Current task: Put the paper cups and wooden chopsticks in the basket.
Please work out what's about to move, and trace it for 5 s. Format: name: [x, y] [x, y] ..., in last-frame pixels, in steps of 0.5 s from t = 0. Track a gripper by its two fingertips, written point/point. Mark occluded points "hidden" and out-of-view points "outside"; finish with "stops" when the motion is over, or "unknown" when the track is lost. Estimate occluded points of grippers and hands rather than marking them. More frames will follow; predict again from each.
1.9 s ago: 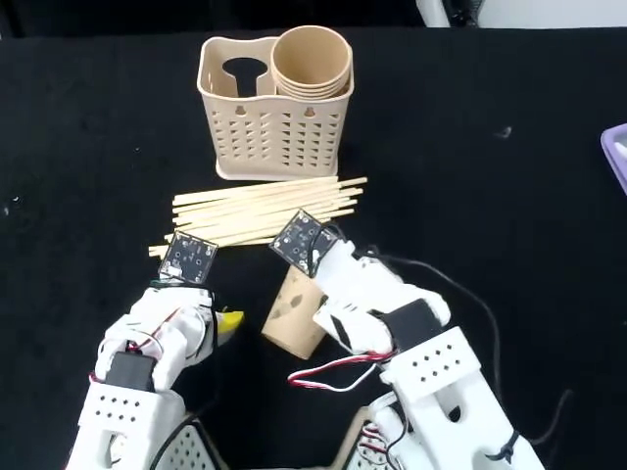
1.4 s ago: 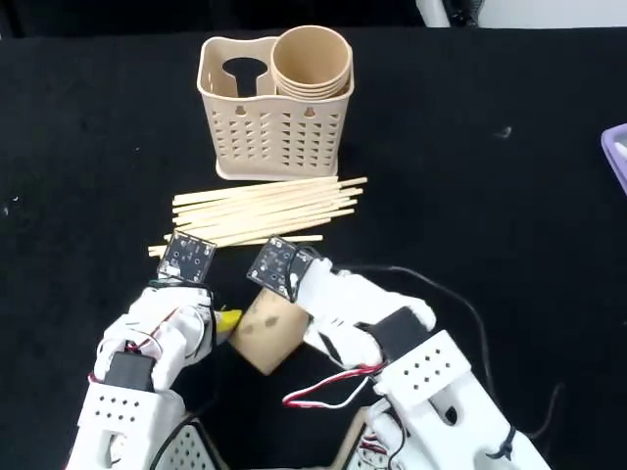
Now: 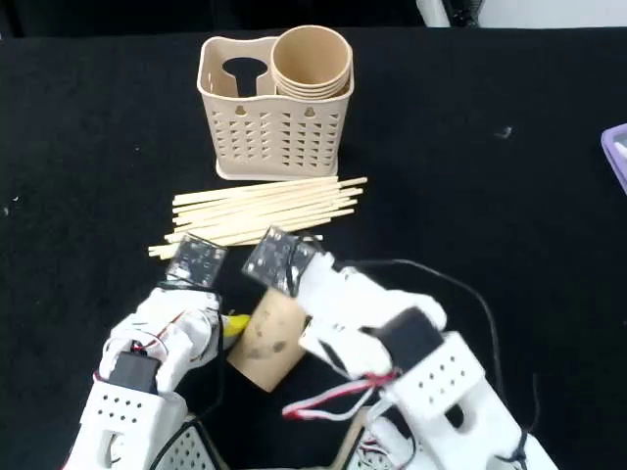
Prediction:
brown paper cup: [272, 340] [276, 344] [280, 349] [280, 348] [279, 343] [313, 333] [357, 322] [392, 313] [393, 315] [391, 314] [392, 330]
left gripper: [212, 307]/[251, 317] [217, 303]/[256, 312] [221, 299]/[261, 307] [222, 298]/[262, 306] [222, 298]/[262, 306] [218, 296]/[258, 304] [212, 294]/[253, 302] stops
right gripper: [284, 315]/[302, 305] [286, 320]/[304, 309] [289, 325]/[306, 313] [288, 324]/[306, 313] [286, 319]/[303, 307] [322, 309]/[339, 296] [367, 300]/[385, 284] [405, 292]/[425, 274] [406, 293]/[433, 275] [391, 297]/[420, 281] [392, 303]/[415, 290]

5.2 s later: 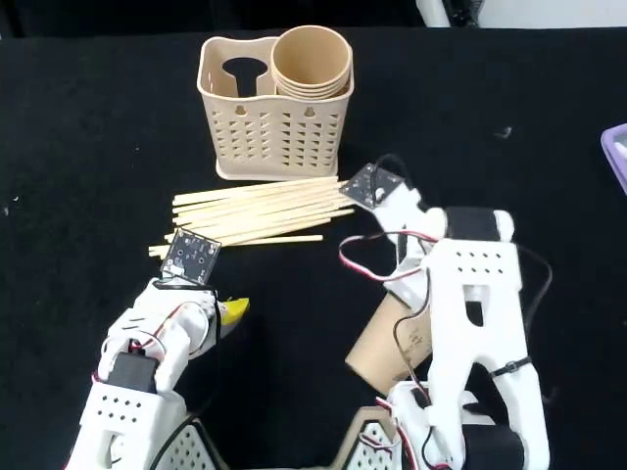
brown paper cup: [394, 341] [407, 281] [417, 251] [418, 247] [415, 249] [411, 258] [418, 240] [419, 237] [419, 163] [419, 70] [392, 41]
right gripper: [399, 305]/[417, 295] [403, 255]/[421, 245] [415, 231]/[437, 219] [430, 224]/[456, 211] [429, 230]/[455, 215] [425, 232]/[443, 221] [407, 233]/[423, 225] [398, 236]/[413, 228] [392, 168]/[407, 159] [385, 81]/[401, 71] [357, 52]/[372, 43]

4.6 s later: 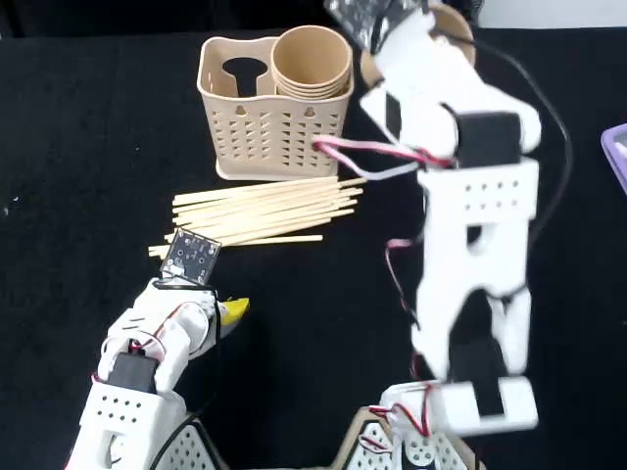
brown paper cup: [419, 51] [385, 39] [350, 34] [328, 41] [325, 44] [319, 53] [311, 66] stops
left gripper: [208, 292]/[249, 300] [208, 292]/[249, 300] [208, 292]/[249, 300] [207, 292]/[248, 299] [207, 292]/[248, 299] [207, 292]/[248, 299] [191, 285]/[236, 289] [153, 269]/[207, 265] [149, 239]/[208, 244] [169, 210]/[225, 236] [187, 218]/[225, 262]
right gripper: [384, 64]/[400, 54] [350, 50]/[365, 40] [317, 43]/[332, 34] [296, 49]/[311, 40] [294, 51]/[312, 39] [295, 41]/[323, 27] [315, 61]/[350, 47] [354, 136]/[391, 122] [384, 190]/[423, 182] [402, 225]/[442, 225] [397, 238]/[436, 238]

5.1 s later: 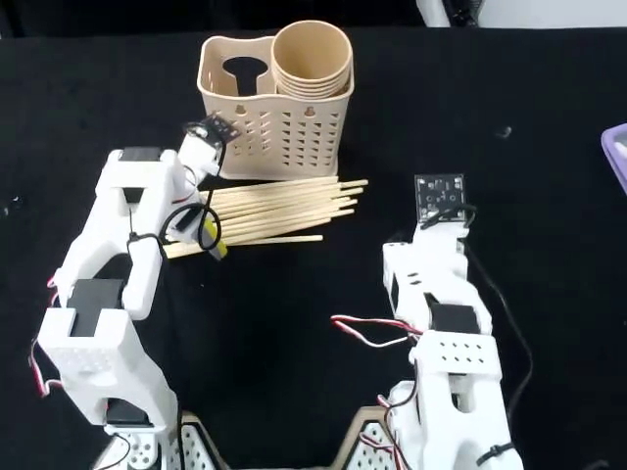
wooden chopstick: [236, 243] [236, 243] [233, 253] [225, 259] [217, 269] [214, 287] [214, 287] [214, 287] [214, 287] [214, 287] [206, 292]
wooden chopstick: [246, 238] [246, 238] [244, 246] [243, 248] [242, 254] [242, 267] [242, 267] [242, 267] [242, 267] [242, 267] [262, 257]
wooden chopstick: [235, 237] [235, 237] [235, 242] [232, 247] [228, 254] [223, 266] [223, 266] [223, 266] [223, 266] [223, 266] [218, 268]
wooden chopstick: [251, 224] [251, 227] [250, 233] [247, 237] [244, 243] [242, 254] stops
wooden chopstick: [267, 225] [267, 225] [269, 233] [266, 237] [264, 243] [267, 254] [267, 254] [267, 254] [267, 254] [267, 254] [278, 239]
left gripper: [186, 214]/[223, 258] [190, 226]/[214, 272] [199, 238]/[206, 270] [185, 253]/[190, 281] [172, 266]/[177, 296] [162, 273]/[173, 327] [154, 258]/[170, 315] [158, 244]/[176, 298] [192, 250]/[220, 309] [209, 258]/[240, 308] [219, 270]/[234, 292]

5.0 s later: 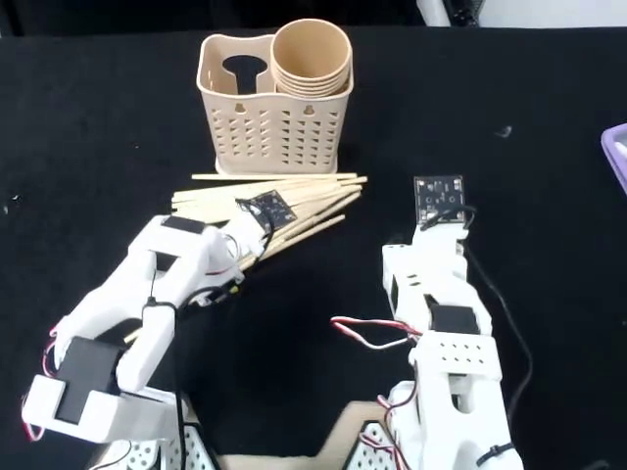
wooden chopstick: [206, 292] [217, 281] [224, 274] [218, 280] [218, 280] [218, 281] [219, 283] [218, 285] [216, 288] [223, 316] [226, 319]
wooden chopstick: [262, 257] [256, 254] [249, 254] [241, 259] [241, 259] [243, 260] [245, 262] [247, 263] [249, 263] [245, 302] [247, 305]
wooden chopstick: [218, 268] [192, 275] [159, 283] [112, 297] [113, 303] stops
wooden chopstick: [240, 252] [222, 255] [200, 261] [168, 270] stops
wooden chopstick: [278, 239] [254, 247] [234, 254] [229, 258] stops
left gripper: [219, 270]/[234, 292] [191, 276]/[202, 296] [158, 280]/[167, 297] [124, 277]/[135, 296] [164, 280]/[181, 310] [189, 279]/[207, 308] [203, 276]/[218, 301] [210, 277]/[223, 299] [208, 283]/[217, 305] [208, 315]/[215, 339] [210, 314]/[217, 338]

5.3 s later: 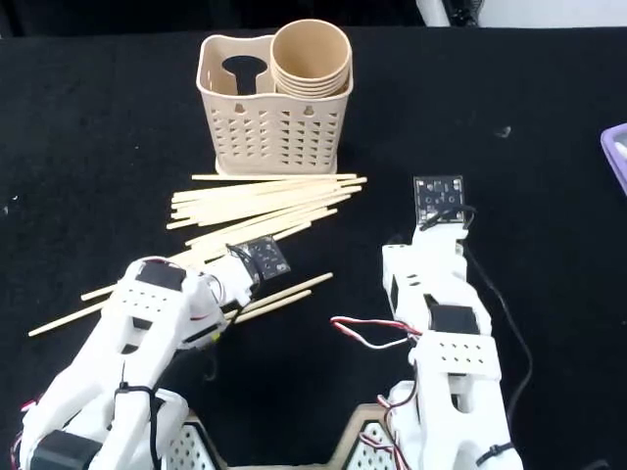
wooden chopstick: [228, 321] [221, 312] [221, 309] [179, 241] [136, 172] [112, 109] [162, 64] [213, 20] [217, 51] [223, 67] [224, 67]
wooden chopstick: [249, 307] [247, 305] [247, 303] [194, 228] [141, 153] [109, 85] [160, 47] [212, 8] [214, 37] [225, 62] [230, 65]
left gripper: [211, 313]/[218, 338] [212, 314]/[218, 332] [213, 309]/[218, 326] [172, 242]/[181, 252] [132, 175]/[143, 178] [110, 111]/[122, 108] [159, 56]/[171, 54] [209, 2]/[220, 0] [212, 43]/[224, 40] [206, 58]/[248, 51] [200, 62]/[246, 54]

